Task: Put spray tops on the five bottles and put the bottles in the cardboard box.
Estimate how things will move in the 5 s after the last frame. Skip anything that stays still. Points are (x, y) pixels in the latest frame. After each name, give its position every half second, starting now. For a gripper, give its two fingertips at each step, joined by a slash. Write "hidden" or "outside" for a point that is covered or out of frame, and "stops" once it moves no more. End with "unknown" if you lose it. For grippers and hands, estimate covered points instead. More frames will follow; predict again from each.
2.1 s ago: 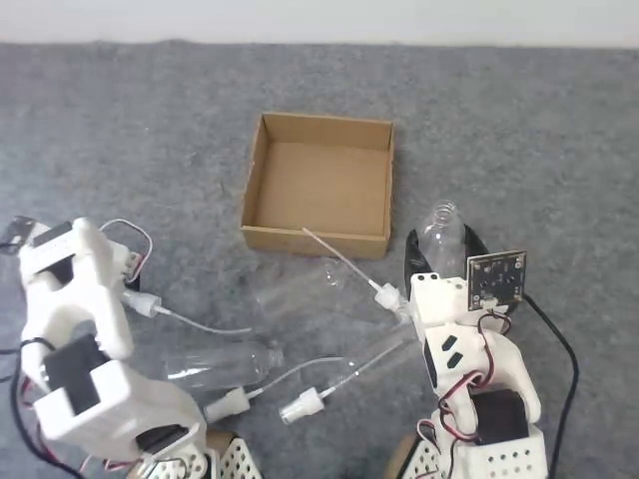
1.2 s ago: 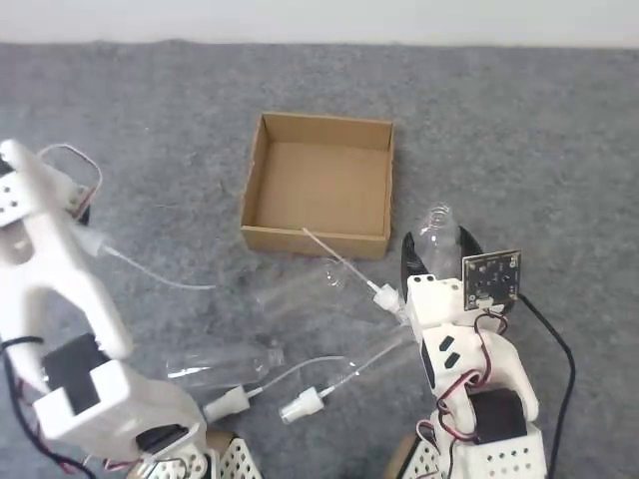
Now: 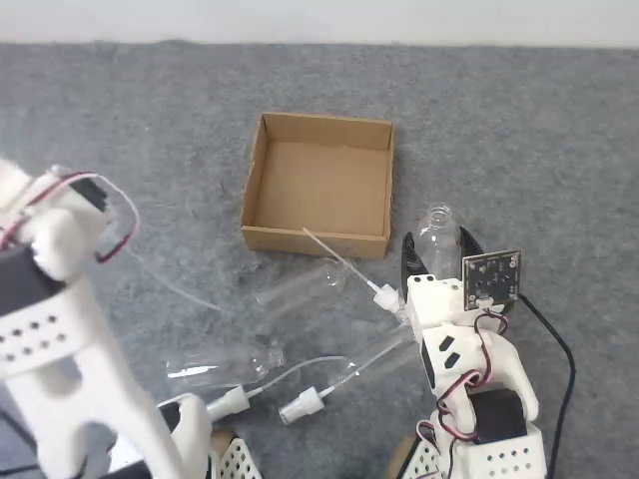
white spray top with tube: (135, 254) (179, 239) (220, 223) (245, 202) (259, 203) (257, 220) (258, 220) (253, 212) (251, 209) (255, 211) (273, 218)
clear plastic bottle: (438, 252) (429, 257) (422, 261) (423, 264) (405, 274) (385, 280) (376, 281) stops
left gripper: (82, 200)/(98, 190) (118, 183)/(133, 172) (152, 165)/(167, 152) (173, 139)/(192, 125) (187, 142)/(207, 128) (180, 168)/(200, 155) (181, 174)/(201, 162) (173, 168)/(193, 157) (170, 167)/(189, 157) (176, 167)/(195, 157) (202, 170)/(221, 162)
right gripper: (409, 233)/(460, 227) (399, 239)/(450, 232) (392, 245)/(442, 236) (392, 250)/(442, 236) (371, 268)/(418, 241) (348, 278)/(394, 243) (342, 278)/(384, 240) stops

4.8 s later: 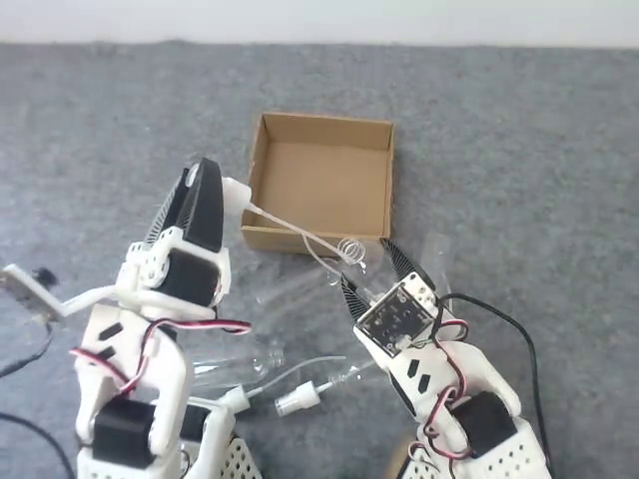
white spray top with tube: (262, 214) (290, 226) (270, 215) (240, 204) (243, 208) (258, 214) (275, 222) (289, 231) (303, 241) (329, 259) (336, 269)
clear plastic bottle: (375, 279) (375, 279) (368, 284) (363, 281) (363, 281) (363, 282) (362, 282) (358, 286) (354, 289) stops
left gripper: (186, 168)/(205, 158) (226, 175)/(247, 168) (202, 168)/(223, 159) (159, 164)/(179, 153) (163, 167)/(183, 155) (183, 167)/(204, 160) (208, 171)/(231, 165) (228, 180)/(250, 175) (248, 189)/(269, 185) (285, 208)/(306, 205) (299, 218)/(319, 217)
right gripper: (341, 274)/(381, 237) (341, 274)/(381, 237) (334, 279)/(373, 242) (329, 274)/(369, 238) (329, 274)/(369, 238) (329, 275)/(369, 238) (329, 276)/(367, 237) (325, 281)/(362, 241) (321, 286)/(356, 245) stops

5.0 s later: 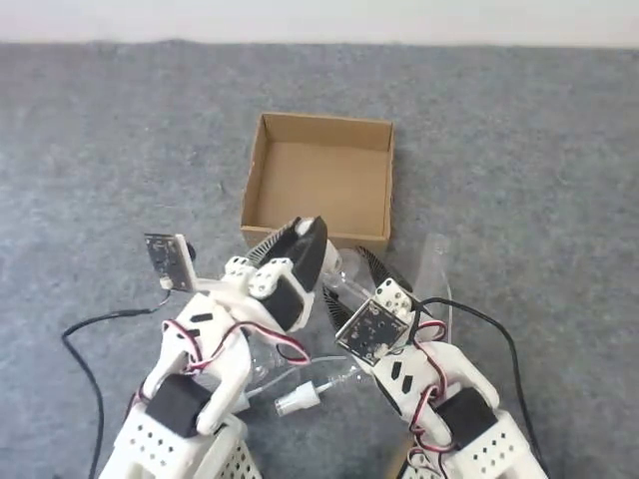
white spray top with tube: (336, 269) (341, 273) (343, 276) (344, 277) (344, 276) (343, 273) (341, 266) (341, 255) (355, 247) (368, 239) (376, 225)
clear plastic bottle: (355, 291) (357, 293) (359, 295) (360, 296) (359, 294) (356, 291) (354, 288) (355, 283) (367, 277) (379, 270) (386, 258)
left gripper: (299, 218)/(319, 217) (310, 226)/(332, 228) (312, 228)/(334, 231) (315, 230)/(337, 233) (316, 229)/(338, 232) (316, 226)/(338, 229) (315, 233)/(344, 239) (303, 245)/(344, 258) (243, 226)/(278, 231) (183, 208)/(211, 204) (152, 211)/(178, 204)
right gripper: (323, 286)/(357, 245) (326, 290)/(360, 247) (326, 293)/(361, 253) (327, 294)/(362, 257) (328, 294)/(366, 258) (326, 291)/(367, 258) (324, 288)/(367, 255) (325, 282)/(370, 251) (337, 271)/(382, 244) (349, 260)/(394, 236) (354, 243)/(400, 220)

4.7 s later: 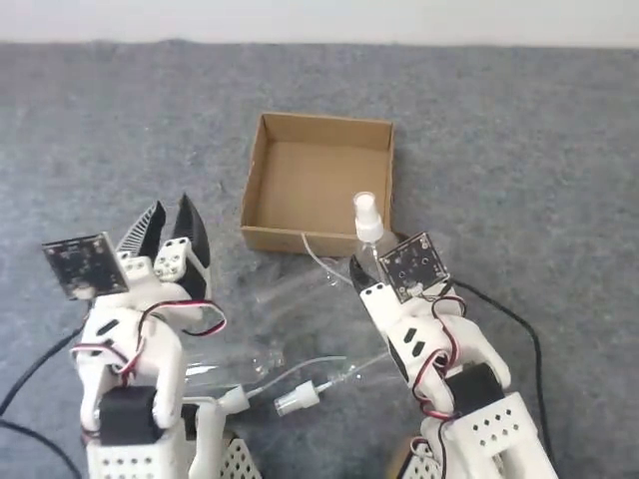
white spray top with tube: (373, 236) (377, 218) (381, 201) (363, 171) (340, 138) (318, 114) (296, 105) (275, 96) (275, 108) (285, 113) (284, 108)
clear plastic bottle: (383, 267) (387, 251) (391, 235) (374, 205) (352, 172) (329, 148) (305, 139) (282, 130) (280, 138) (288, 139) (288, 133)
left gripper: (159, 201)/(185, 194) (148, 218)/(173, 211) (138, 235)/(162, 228) stops
right gripper: (353, 255)/(398, 234) (354, 235)/(402, 212) (354, 214)/(405, 190) (335, 184)/(387, 158) (311, 153)/(364, 123) (288, 130)/(341, 100) (267, 121)/(317, 97) (247, 113)/(293, 93) (248, 122)/(291, 104) (259, 125)/(299, 109) (259, 119)/(298, 105)

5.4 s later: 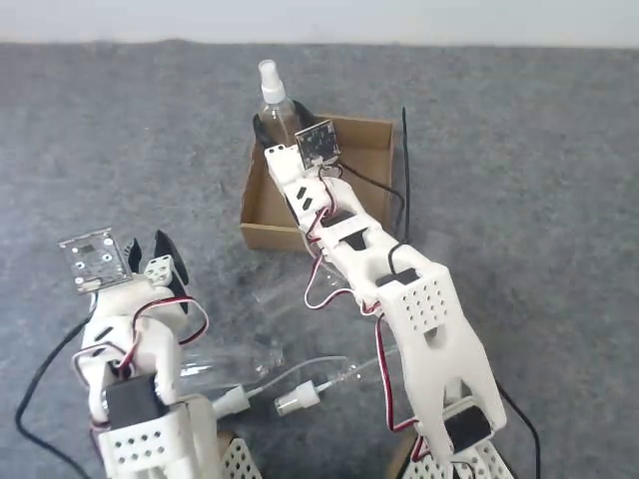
left gripper: (136, 238)/(159, 231) (136, 238)/(160, 232) (136, 238)/(160, 232) (131, 240)/(155, 232) (129, 241)/(153, 233) (129, 241)/(153, 233) (129, 241)/(153, 233) (129, 241)/(153, 233) (126, 245)/(150, 236) (122, 252)/(145, 243) (120, 257)/(143, 247)
right gripper: (256, 114)/(295, 100) (264, 116)/(307, 107) (267, 122)/(319, 107) (269, 137)/(321, 116) (277, 147)/(321, 128) (292, 151)/(315, 143) (296, 150)/(311, 146) (295, 151)/(310, 147) (296, 152)/(310, 149) (294, 152)/(309, 149) (296, 167)/(311, 163)

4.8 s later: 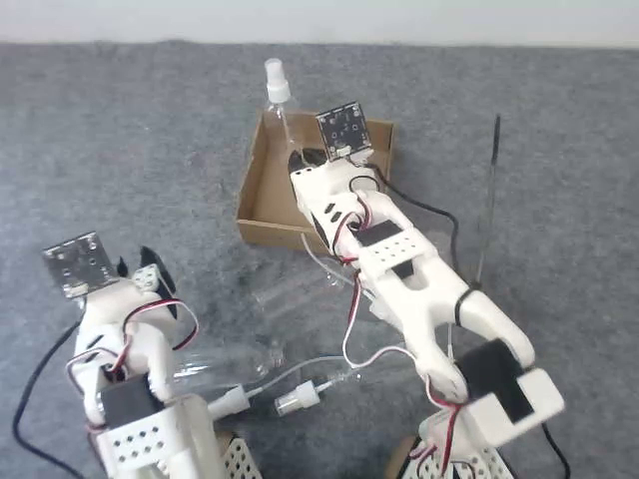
clear plastic bottle: (428, 278) hidden hidden hidden hidden (428, 278) (428, 278) (438, 272) (444, 273) (446, 280) (448, 285)
right gripper: (294, 152)/(308, 149) (301, 190)/(315, 185) (308, 227)/(323, 221) (321, 265)/(337, 257) (372, 276)/(388, 267) (399, 282)/(415, 272) (405, 258)/(421, 249) (417, 251)/(435, 243) (437, 254)/(455, 246) (459, 260)/(477, 252) (477, 264)/(495, 256)

